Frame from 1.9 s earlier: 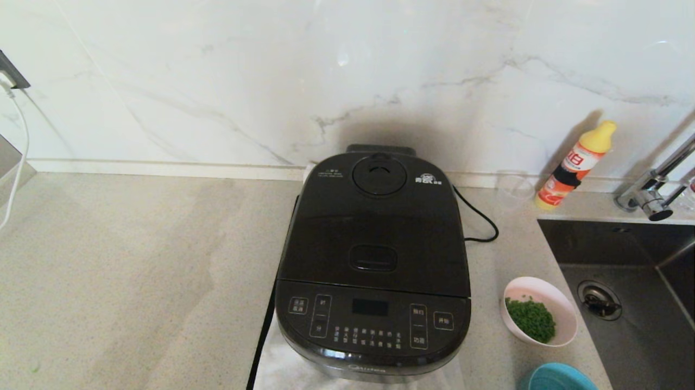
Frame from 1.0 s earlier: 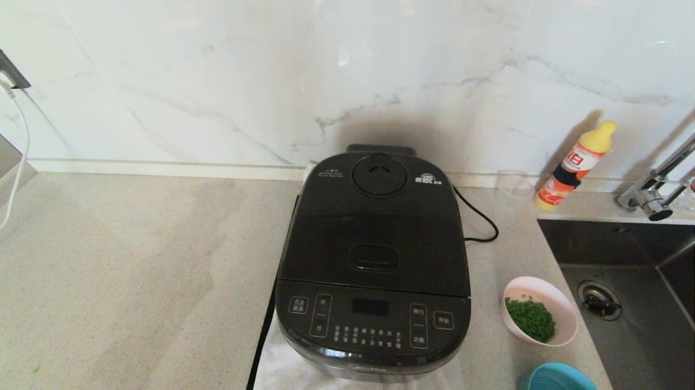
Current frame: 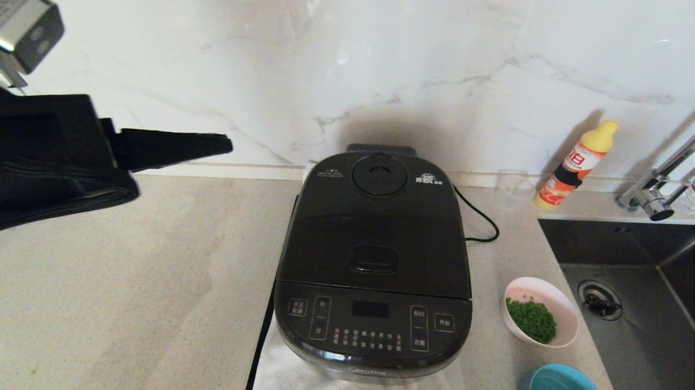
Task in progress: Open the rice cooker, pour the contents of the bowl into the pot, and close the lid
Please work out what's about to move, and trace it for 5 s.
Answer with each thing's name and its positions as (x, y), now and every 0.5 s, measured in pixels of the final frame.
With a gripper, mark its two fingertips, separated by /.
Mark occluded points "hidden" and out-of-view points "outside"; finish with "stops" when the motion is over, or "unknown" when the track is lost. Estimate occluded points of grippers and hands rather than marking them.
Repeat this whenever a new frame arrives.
left gripper: (231, 147)/(227, 139) (279, 193)/(276, 186) (327, 239)/(325, 233) (361, 271)/(358, 266) (368, 270)/(365, 266) (374, 260)/(371, 256) (367, 248)/(365, 244) (360, 246)/(358, 242) (360, 261)/(358, 257) (365, 272)/(363, 268) (370, 262)/(367, 258)

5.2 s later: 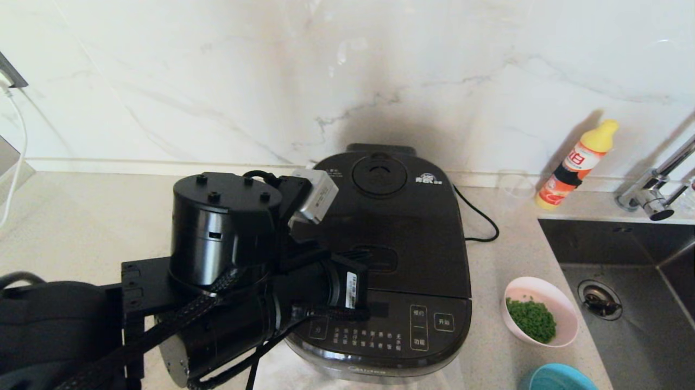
black rice cooker lid: (376, 224) (376, 224) (380, 195) (385, 158) (390, 121) (390, 112) (391, 104) (391, 96) stops
left gripper: (371, 257)/(369, 252) (370, 262)/(368, 258) (357, 208)/(355, 202) (341, 138)/(338, 131) (325, 68)/(321, 60) outside outside outside (285, 266)/(283, 255) (342, 161)/(339, 155) (356, 139)/(353, 133)

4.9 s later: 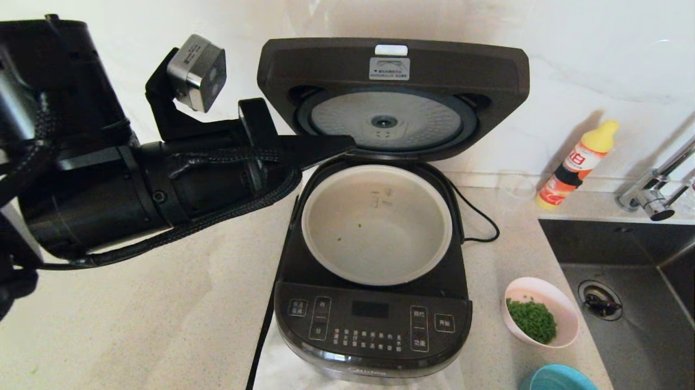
black rice cooker lid: (391, 96) (391, 96) (391, 95) (392, 91) (392, 84) (393, 78) stops
left gripper: (355, 145)/(352, 139) (360, 124)/(357, 117) (367, 111)/(363, 104) (371, 97)/(368, 90) (375, 88)/(372, 81) (379, 81)/(375, 74) (379, 77)/(375, 70) (378, 73)/(375, 67) (333, 87)/(329, 80) (248, 116)/(244, 109) (163, 145)/(158, 137)

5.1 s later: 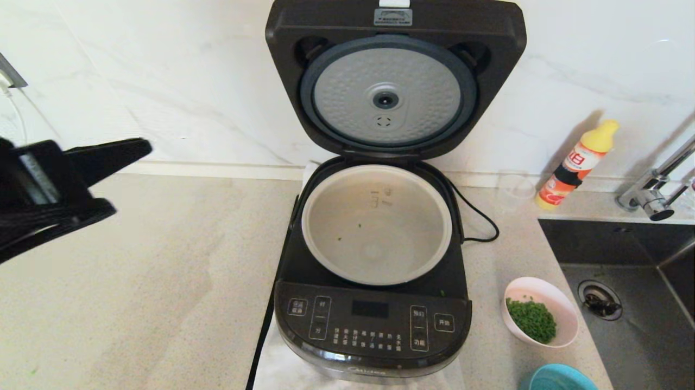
right gripper: outside outside outside outside outside outside outside outside (608, 297)/(609, 293) (585, 316)/(588, 313) (569, 319)/(576, 319)

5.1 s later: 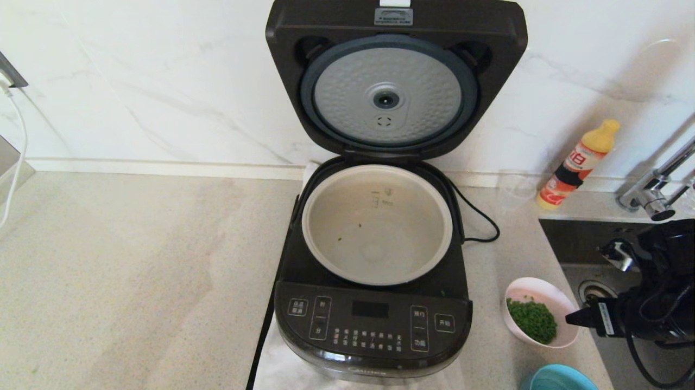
pink bowl of chopped greens: (541, 312) (541, 312) (541, 312) (540, 311) (530, 301) (521, 291) (539, 280) (546, 253) (524, 221) (490, 188) (424, 188)
right gripper: (566, 319)/(573, 320) (558, 311)/(568, 316) (550, 304)/(562, 312) (543, 298)/(557, 308) (544, 297)/(552, 304) (546, 295)/(549, 298) (566, 282)/(570, 286) (577, 256)/(580, 259) (556, 224)/(560, 227) (521, 191)/(526, 194) (455, 188)/(460, 192)

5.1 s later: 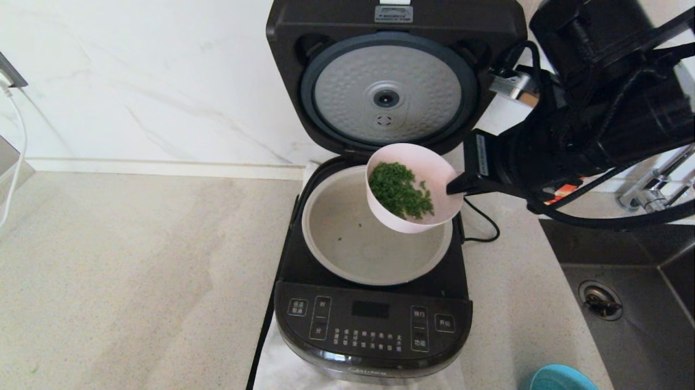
black rice cooker lid: (393, 73) (394, 69) (395, 66) (395, 64) (394, 65) (396, 61) stops
pink bowl of chopped greens: (415, 188) (399, 174) (384, 159) (371, 149) (372, 153) (382, 148) (384, 148) (382, 150) (382, 139) stops
right gripper: (446, 188)/(451, 192) (426, 172)/(430, 175) (406, 155)/(410, 158) (390, 144)/(393, 147) (393, 150)/(396, 153) (405, 149)/(408, 152) (405, 151)/(408, 154) (403, 153)/(406, 156) (402, 145)/(406, 148) (404, 148)/(407, 151) (405, 154)/(408, 157)

